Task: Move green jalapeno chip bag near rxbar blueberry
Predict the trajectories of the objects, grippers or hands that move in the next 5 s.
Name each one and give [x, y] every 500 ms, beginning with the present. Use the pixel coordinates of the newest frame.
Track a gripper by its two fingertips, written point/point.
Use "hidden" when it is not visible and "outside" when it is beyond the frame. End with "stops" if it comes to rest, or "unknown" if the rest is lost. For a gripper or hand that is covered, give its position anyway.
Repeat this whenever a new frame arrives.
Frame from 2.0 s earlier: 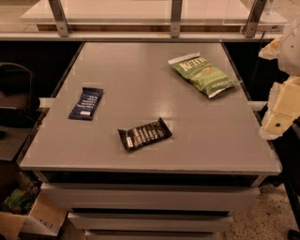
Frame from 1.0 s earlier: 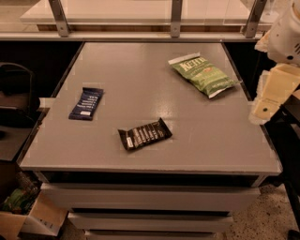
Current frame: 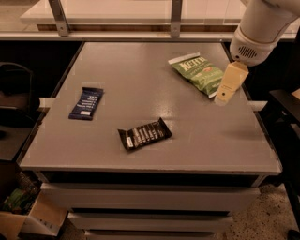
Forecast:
robot gripper with yellow fingers: [220, 103]/[225, 78] [217, 102]/[223, 78] [211, 98]/[218, 73] [203, 92]/[210, 69] [193, 90]/[201, 67] [189, 91]/[198, 68] [185, 93]/[196, 68] [189, 90]/[197, 72] [193, 88]/[198, 75] [196, 84]/[198, 77] [196, 80]/[198, 75]

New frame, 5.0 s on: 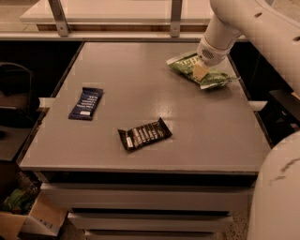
green jalapeno chip bag: [200, 71] [199, 63] [197, 55] [180, 53] [159, 55] [142, 59] [128, 61] [118, 64] [109, 69] [106, 73] [104, 78]
robot gripper with yellow fingers: [196, 80]/[198, 75] [195, 73]/[198, 67] [194, 65]/[196, 60] [181, 64]/[183, 58] [164, 67]/[165, 60] [148, 70]/[150, 64] [135, 73]/[137, 67] [125, 76]/[127, 70] [116, 80]/[118, 74] [112, 84]/[114, 78] [110, 88]/[112, 81]

